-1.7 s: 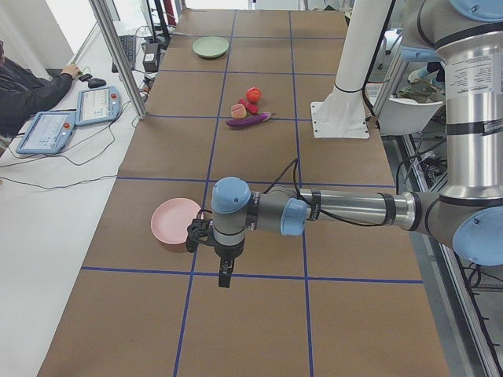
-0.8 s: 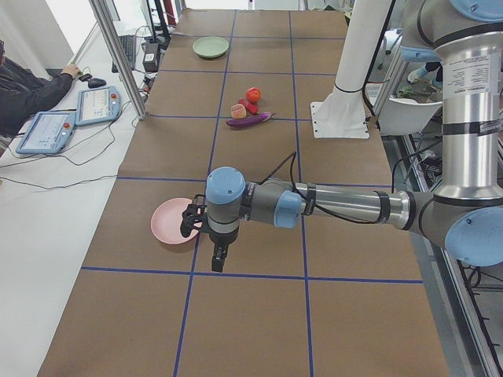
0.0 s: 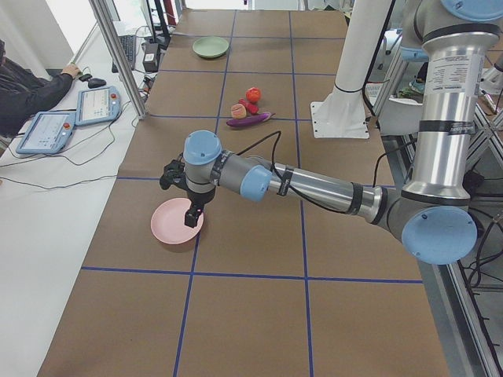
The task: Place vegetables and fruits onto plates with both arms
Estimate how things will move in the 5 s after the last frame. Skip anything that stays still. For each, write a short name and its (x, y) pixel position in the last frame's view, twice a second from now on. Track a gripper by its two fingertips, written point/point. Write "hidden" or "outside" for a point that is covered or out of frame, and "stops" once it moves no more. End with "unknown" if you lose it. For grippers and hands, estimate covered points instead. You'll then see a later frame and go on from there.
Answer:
purple eggplant: (249, 121) (249, 121) (249, 121) (249, 121) (249, 121) (249, 121) (249, 121) (249, 120) (248, 118) (238, 121) (223, 128)
robot's left gripper: (194, 219)/(206, 197) (201, 177)/(206, 157) (222, 132)/(220, 114) (244, 122)/(242, 107) (263, 115)/(261, 102) (263, 118)/(261, 106) (264, 121)/(262, 111) (264, 123)/(262, 113) (262, 120)/(261, 115) (259, 117)/(258, 113) (247, 120)/(245, 117)
robot's right gripper: (245, 6)/(243, 2) (244, 8)/(242, 4) (243, 10)/(241, 5) (242, 11)/(241, 7) (240, 12)/(240, 8) (239, 12)/(238, 8) (239, 12)/(238, 8) (239, 12)/(238, 8) (238, 12)/(238, 8) (236, 12)/(235, 8) (230, 28)/(231, 23)

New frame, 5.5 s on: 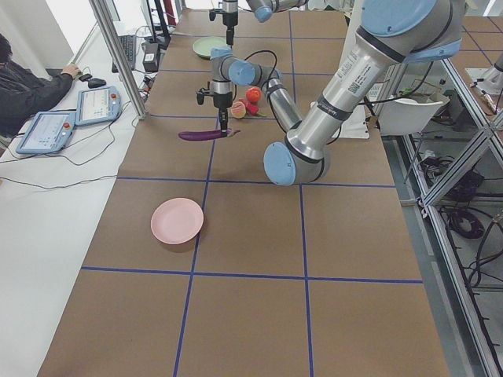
purple eggplant: (207, 135) (178, 169) (157, 199) (154, 219) (161, 221) (167, 223) (171, 227) stops
robot's left gripper: (224, 137)/(224, 134) (196, 164)/(198, 161) (170, 207)/(173, 202) (168, 223)/(172, 218) (177, 229)/(181, 224) (182, 225)/(186, 220) (185, 228)/(191, 218) (182, 225)/(191, 212) (181, 224)/(190, 210) stops
robot's right gripper: (230, 52)/(231, 46) (235, 73)/(236, 65) (236, 83)/(237, 74) (236, 86)/(238, 77) (236, 86)/(238, 77) (236, 86)/(238, 77) (238, 88)/(240, 79) (245, 93)/(246, 83) (250, 96)/(251, 85) (252, 99)/(253, 88) (253, 100)/(253, 89)

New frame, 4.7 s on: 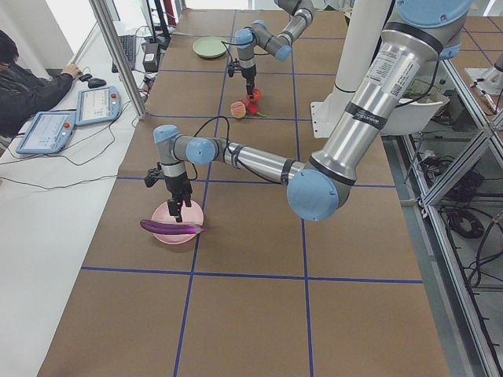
round red fruit: (253, 95) (254, 95) (250, 89) (240, 71) (230, 56) (219, 43) (211, 35) (209, 35) (208, 36) (207, 37) (210, 41)
robot's left gripper: (180, 222)/(189, 208) (180, 221)/(189, 207) (179, 217)/(188, 203) (191, 184)/(198, 169) (222, 126)/(228, 112) (243, 90)/(248, 77) (242, 86)/(247, 73) (245, 92)/(250, 81) (244, 97)/(250, 88) (242, 98)/(249, 90) (240, 101)/(246, 93)
robot's right gripper: (252, 99)/(253, 88) (253, 100)/(254, 90) (253, 95)/(254, 87) (242, 75)/(244, 68) (228, 58)/(230, 52) (217, 46)/(219, 39) (210, 37)/(211, 30) (205, 34)/(206, 29) (206, 36)/(208, 31) (209, 42)/(210, 36) (211, 45)/(212, 39)

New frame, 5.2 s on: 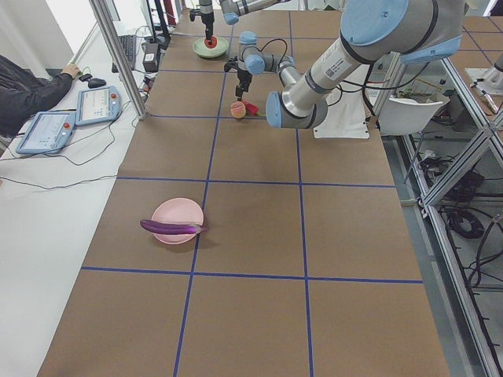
red chili pepper: (249, 107) (251, 107) (252, 108) (254, 108) (257, 106) (259, 104) (254, 100) (240, 95) (216, 94) (191, 125) (165, 157)
robot's left gripper: (240, 101)/(246, 93) (240, 104)/(246, 96) (243, 105)/(248, 98) (246, 107)/(251, 101) (247, 106)/(251, 102) (248, 104)/(250, 102) (244, 99)/(246, 97) (227, 94)/(229, 91) (191, 99)/(193, 96) (160, 126)/(163, 123) (148, 158)/(151, 155)
robot's right gripper: (211, 45)/(212, 39) (210, 44)/(212, 37) (210, 43)/(212, 36) (209, 42)/(211, 35) (209, 40)/(211, 34) (209, 40)/(211, 33) (208, 37)/(211, 32) (209, 42)/(212, 37) (212, 57)/(215, 51) (215, 78)/(219, 71) (222, 91)/(226, 84)

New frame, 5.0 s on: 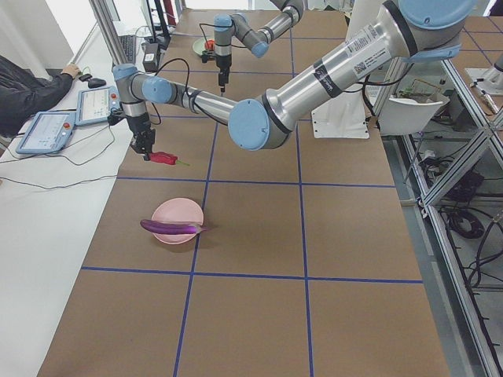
red chili pepper: (164, 159) (168, 177) (171, 195) (173, 209) (173, 213) (173, 218) stops
peach: hidden hidden hidden (238, 110) (238, 110) (237, 110) (233, 101) (225, 87) (218, 73) (208, 42) (201, 20)
robot's left gripper: (148, 160)/(151, 157) (150, 193)/(153, 190) (155, 207)/(158, 203) (155, 210)/(160, 203) (149, 210)/(161, 198) (148, 210)/(160, 197) (147, 206)/(159, 194) (146, 199)/(158, 186) (157, 170)/(168, 157) (163, 166)/(175, 152) (164, 166)/(176, 152)
robot's right gripper: (223, 92)/(226, 84) (227, 99)/(231, 91) (231, 103)/(234, 94) (235, 108)/(238, 99) (235, 112)/(238, 102) (238, 114)/(240, 104) (237, 114)/(239, 105) (231, 104)/(234, 95) (219, 79)/(221, 72) (205, 44)/(206, 37) (203, 19)/(201, 12)

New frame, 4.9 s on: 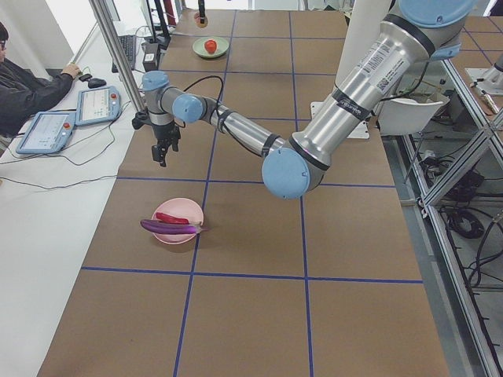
peach: (201, 20) (202, 22) (203, 24) (205, 27) (209, 33) (210, 36) stops
robot's left gripper: (164, 166)/(176, 152) (165, 165)/(177, 151) (165, 164)/(178, 150) (165, 163)/(178, 150) (166, 163)/(178, 149) (166, 163)/(178, 149) (164, 164)/(176, 150) (156, 182)/(171, 167) (164, 222)/(182, 203) (183, 258)/(199, 235) (188, 280)/(202, 253)
robot's right gripper: (203, 24)/(202, 17) (203, 17)/(201, 10) (205, 25)/(202, 19) (209, 33)/(207, 27) (212, 36)/(210, 31) (213, 39)/(211, 33) (208, 29)/(206, 22) (216, 11)/(215, 4) (227, 8)/(226, 1) (235, 10)/(234, 4) (239, 8)/(239, 3)

